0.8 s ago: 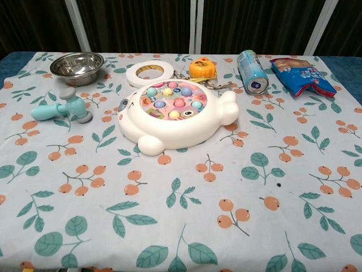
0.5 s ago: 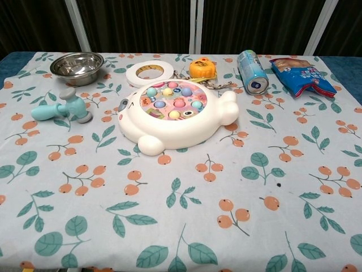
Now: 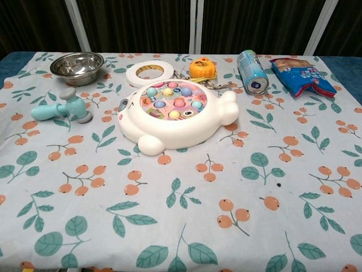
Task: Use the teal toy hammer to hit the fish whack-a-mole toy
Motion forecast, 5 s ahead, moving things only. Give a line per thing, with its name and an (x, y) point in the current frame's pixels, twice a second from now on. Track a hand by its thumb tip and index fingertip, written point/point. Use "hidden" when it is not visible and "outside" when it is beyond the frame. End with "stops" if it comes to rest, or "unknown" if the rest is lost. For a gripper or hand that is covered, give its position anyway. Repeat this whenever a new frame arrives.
teal toy hammer: (64, 108) (64, 108) (64, 108) (64, 108) (64, 108) (64, 109) (65, 90) (79, 74) (110, 68) (130, 69) (133, 73)
robot hand: outside (55, 99)/(74, 73) (58, 113)/(69, 90) (62, 117)/(69, 95) (67, 114)/(72, 95) (68, 114)/(71, 96) (69, 95)/(74, 78) (82, 79)/(88, 62) (113, 73)/(120, 56) (133, 74)/(140, 58) (137, 78)/(144, 62)

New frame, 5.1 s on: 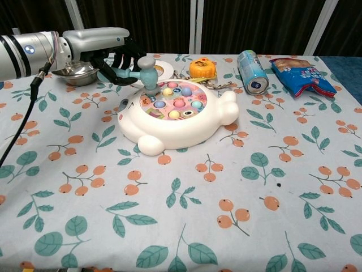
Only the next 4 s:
teal toy hammer: (133, 74) (133, 77) (133, 78) (124, 86) (90, 93) (72, 101) (71, 104) stops
robot hand: (137, 79)/(144, 63) (138, 82)/(144, 66) (138, 84)/(144, 67) (129, 91)/(136, 73) (96, 98)/(102, 81) (77, 106)/(83, 90) (72, 108)/(80, 93) (70, 110)/(83, 93) (70, 113)/(86, 94)

